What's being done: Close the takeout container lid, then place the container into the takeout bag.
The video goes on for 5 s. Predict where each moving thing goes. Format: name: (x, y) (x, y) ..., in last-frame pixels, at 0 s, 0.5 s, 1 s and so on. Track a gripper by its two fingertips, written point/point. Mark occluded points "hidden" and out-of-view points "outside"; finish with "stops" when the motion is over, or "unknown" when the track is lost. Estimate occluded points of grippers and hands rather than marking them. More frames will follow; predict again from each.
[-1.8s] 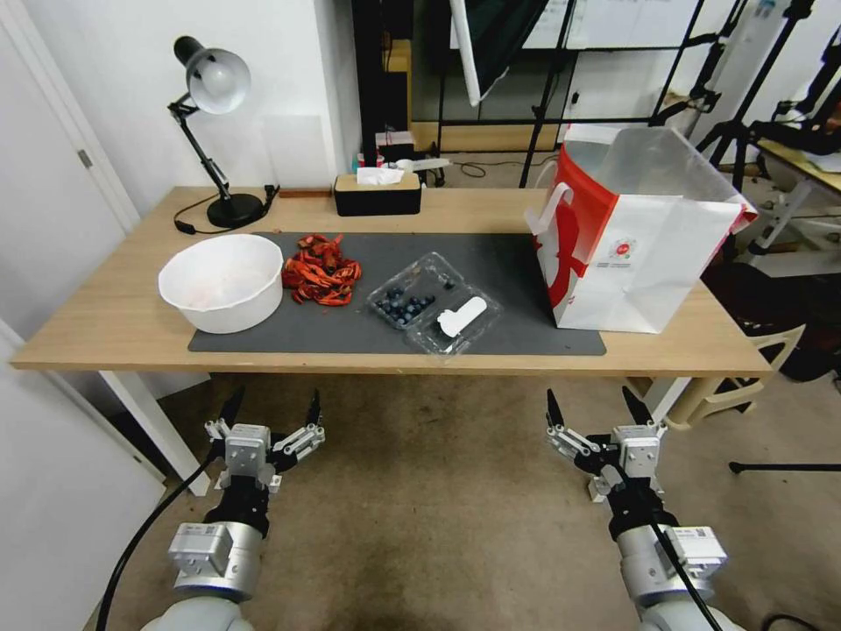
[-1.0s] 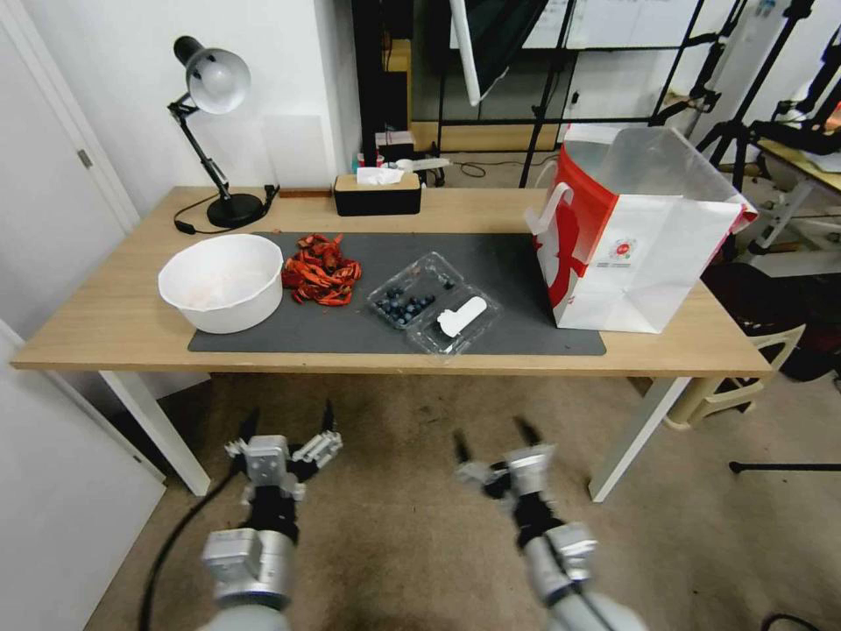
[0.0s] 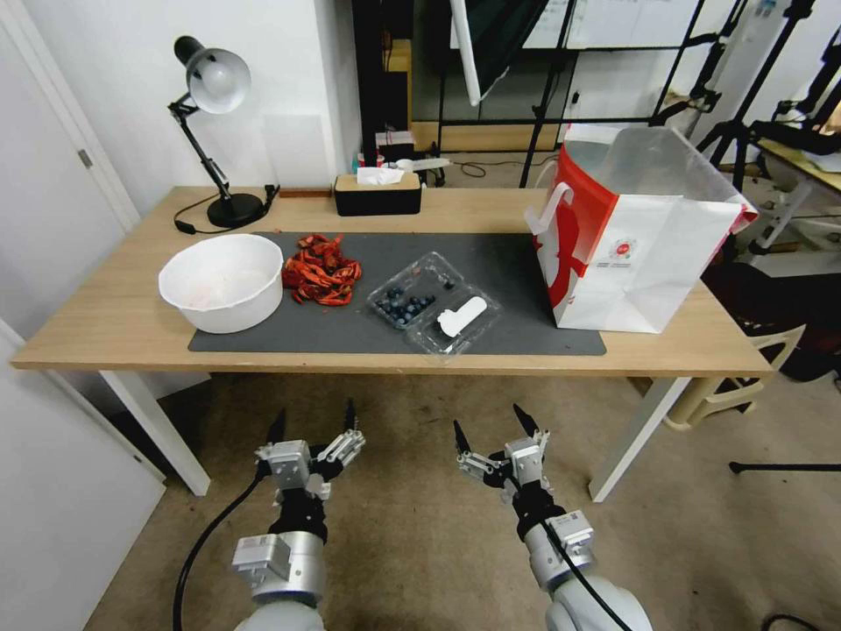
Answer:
clear plastic takeout container: (435, 304) (435, 304) (435, 304) (435, 304) (435, 304) (435, 304) (435, 304) (437, 303) (444, 302) (451, 299) (457, 297)
robot's left gripper: (290, 409)/(352, 398) (349, 368)/(389, 353) (392, 337)/(417, 312) (404, 334)/(430, 310) (400, 338)/(427, 313) (403, 339)/(432, 313) (417, 336)/(446, 307) (422, 323)/(448, 293) (434, 322)/(461, 292) (459, 321)/(489, 292) (472, 321)/(503, 292)
robot's right gripper: (513, 407)/(455, 424) (508, 407)/(452, 425) (510, 412)/(454, 430) (510, 418)/(454, 436) (508, 422)/(452, 441) (506, 425)/(451, 444) (506, 429)/(451, 448) (504, 437)/(450, 456) (504, 439)/(449, 459) stops

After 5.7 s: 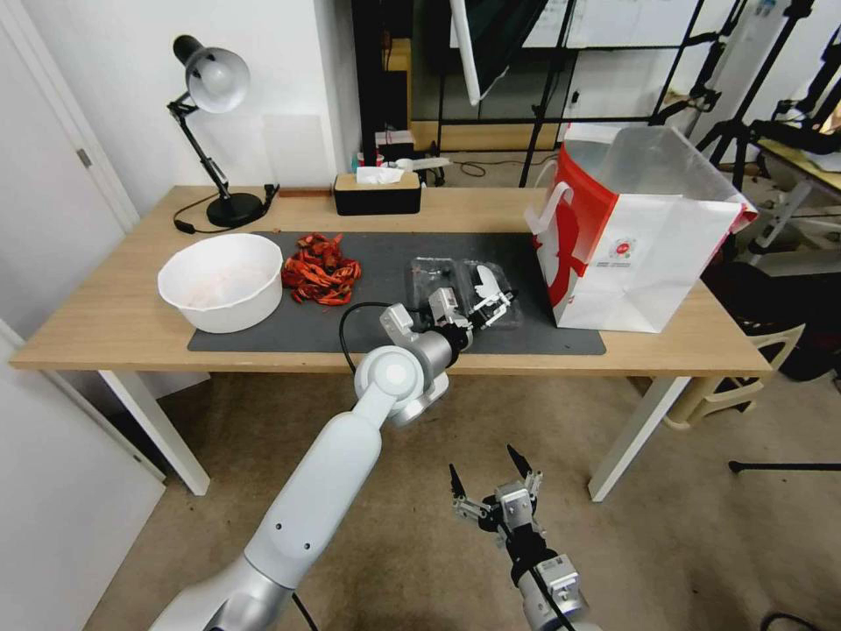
robot's left gripper: (482, 321)/(515, 293) (485, 327)/(520, 300) (468, 332)/(503, 308) (443, 332)/(480, 311) (369, 360)/(415, 361) (277, 381)/(333, 397) (252, 401)/(310, 414) (267, 399)/(323, 413) (311, 397)/(361, 413) (310, 399)/(359, 414) (305, 401)/(354, 414)
robot's right gripper: (506, 448)/(451, 467) (506, 448)/(450, 468) (508, 441)/(452, 463) (514, 433)/(458, 456) (539, 425)/(482, 447) (569, 411)/(509, 428) (579, 411)/(517, 426) (566, 400)/(507, 411) (542, 340)/(511, 316) (503, 336)/(492, 294) (484, 333)/(474, 290)

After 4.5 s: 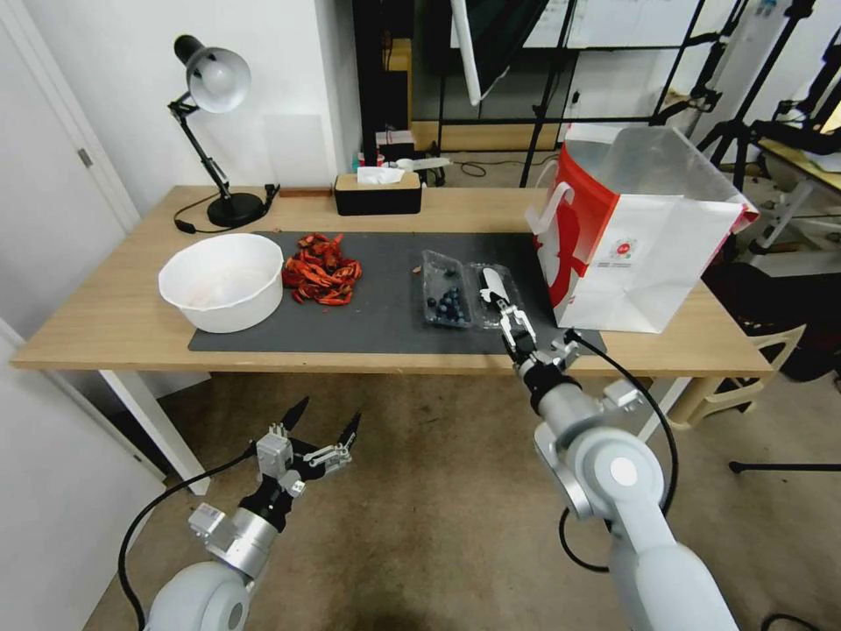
clear plastic takeout container: (470, 292) (470, 292) (470, 292) (470, 292) (471, 290) (470, 288) (466, 283) (457, 283) (445, 286) (437, 288) (435, 287)
robot's left gripper: (310, 399)/(359, 414) (305, 401)/(354, 414) (305, 401)/(354, 414) (305, 402)/(354, 414) (304, 401)/(353, 413) (304, 401)/(352, 414) (304, 402)/(353, 416) (304, 405)/(354, 418) (310, 391)/(360, 402) (322, 325)/(359, 309) (354, 278)/(380, 254)
robot's right gripper: (503, 336)/(492, 294) (484, 333)/(474, 290) (481, 334)/(471, 292) (476, 332)/(466, 290) (473, 327)/(464, 286) (480, 317)/(466, 277) (506, 296)/(473, 268) (464, 280)/(427, 267) (447, 308)/(419, 278) (452, 312)/(425, 282) (455, 312)/(428, 283)

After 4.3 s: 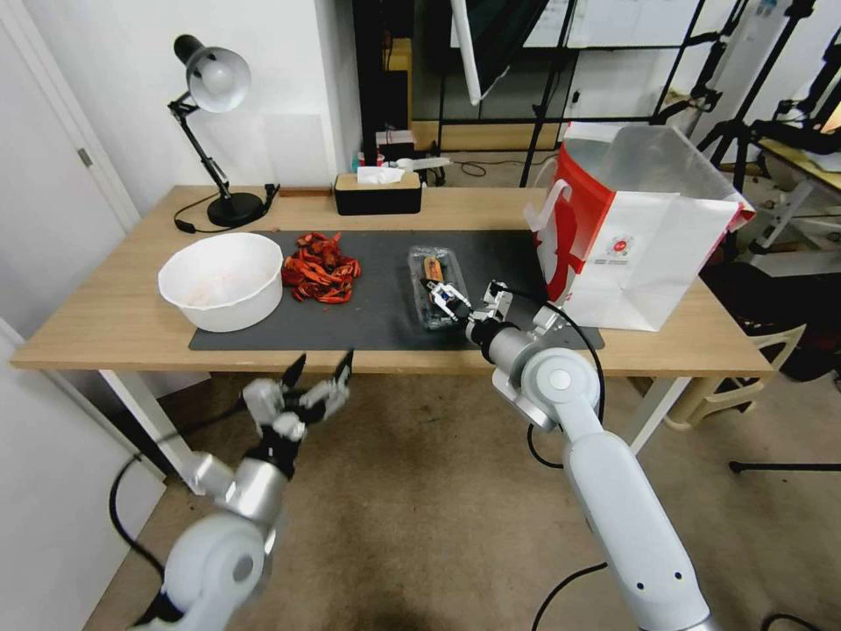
clear plastic takeout container: (438, 288) (436, 287) (434, 287) (433, 286) (433, 286) (432, 287) (432, 287) (432, 289) (436, 262) (443, 218) (449, 173)
robot's left gripper: (309, 349)/(352, 341) (346, 292)/(375, 269) (369, 277)/(393, 252) (398, 279)/(419, 258) (394, 285)/(418, 265) (395, 287)/(420, 266) (403, 292)/(426, 276) (413, 286)/(417, 283) (415, 284)/(415, 284) (410, 261)/(410, 260) (423, 189)/(423, 189)
robot's right gripper: (451, 311)/(424, 281) (453, 313)/(426, 283) (449, 306)/(429, 285) (440, 300)/(435, 294) (438, 302)/(438, 302) (439, 303)/(439, 303) (439, 303)/(439, 303) (439, 304)/(439, 304) (463, 294)/(463, 293) (547, 284)/(540, 285) (570, 355)/(529, 357)

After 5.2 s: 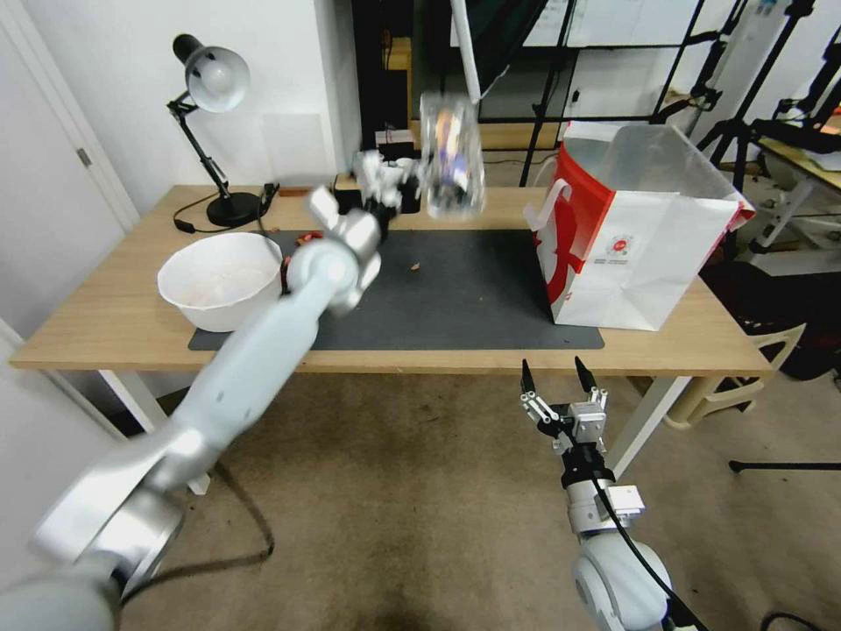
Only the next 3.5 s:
clear plastic takeout container: (452, 155) (523, 149) (595, 143) (666, 137) hidden hidden hidden hidden
robot's left gripper: (440, 117)/(441, 117) (537, 51)/(537, 51) (666, 63)/(666, 63) (662, 94)/(678, 103) (633, 84)/(685, 110) (450, 169)/(503, 194) (317, 276)/(371, 293) (248, 378)/(308, 382)
robot's right gripper: (577, 361)/(522, 365) (575, 362)/(514, 367) (573, 367)/(513, 371) (571, 364)/(511, 368) (570, 363)/(510, 367) (576, 354)/(514, 358) (585, 348)/(521, 354) (596, 373)/(534, 375)

